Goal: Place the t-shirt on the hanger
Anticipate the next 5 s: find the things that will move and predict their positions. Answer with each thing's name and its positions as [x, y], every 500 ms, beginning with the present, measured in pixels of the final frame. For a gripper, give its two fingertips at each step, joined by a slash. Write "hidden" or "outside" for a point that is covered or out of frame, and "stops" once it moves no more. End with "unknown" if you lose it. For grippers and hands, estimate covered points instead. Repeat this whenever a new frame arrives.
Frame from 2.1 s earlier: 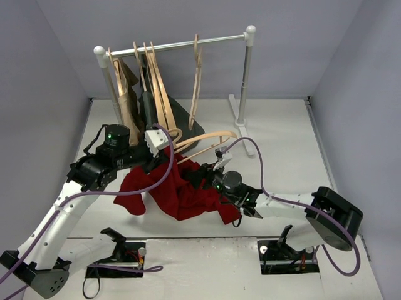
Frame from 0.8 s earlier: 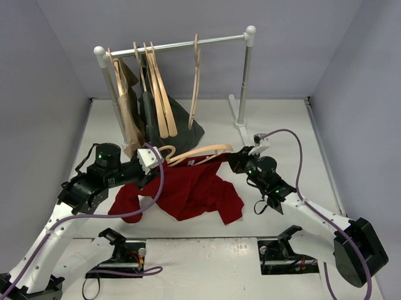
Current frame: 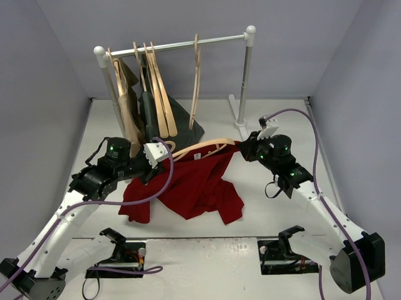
red t-shirt: [188, 184] [188, 184] [188, 182] [193, 170] [192, 164] [190, 175] [189, 179] [188, 186] [189, 189] [189, 190] [199, 191]
beige hanger for the t-shirt: [182, 157] [182, 157] [184, 156] [189, 135] [192, 126] [194, 146] [192, 156] [193, 165] [195, 172] [197, 174] [198, 169]
robot's left gripper: [163, 166]/[164, 167] [165, 166]/[165, 167] [165, 166]/[165, 167] [172, 144]/[172, 145] [177, 128]/[177, 129] [181, 158]/[181, 159] [178, 161]/[179, 162] [176, 171]/[177, 172] [177, 177]/[177, 178] [180, 177]/[180, 178] [175, 172]/[177, 177]
robot's right gripper: [239, 145]/[239, 145] [240, 140]/[240, 140] [241, 139]/[241, 139] [234, 124]/[234, 124] [219, 109]/[219, 109] [209, 147]/[209, 147] [212, 154]/[226, 142] [211, 167]/[222, 146] [216, 170]/[223, 150] [213, 175]/[213, 172] [217, 174]/[218, 172]

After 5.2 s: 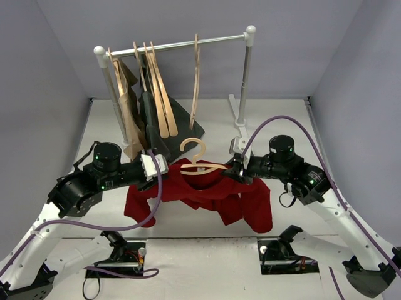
red t-shirt: [204, 191] [204, 186] [219, 188] [231, 173] [234, 147] [231, 128] [226, 118] [222, 116] [224, 113] stops
beige hanger for the t-shirt: [199, 167] [207, 159] [218, 161] [235, 134] [238, 94] [235, 69] [231, 61] [229, 63] stops
robot's left gripper: [167, 167]/[169, 175] [140, 145]/[152, 158] [110, 131]/[128, 138] [112, 136]/[130, 142] [100, 138]/[118, 141] [99, 142]/[117, 144] [98, 145]/[116, 146] [98, 144]/[116, 146] [89, 133]/[111, 135] [73, 157]/[97, 159] [84, 175]/[106, 176]
robot's right gripper: [220, 172]/[221, 170] [229, 166]/[230, 164] [241, 167]/[242, 165] [261, 142]/[263, 140] [256, 109]/[258, 108] [254, 78]/[256, 77] [246, 73]/[247, 72] [239, 85]/[244, 82] [245, 82]/[274, 72] [286, 137]/[315, 140] [294, 145]/[322, 152]

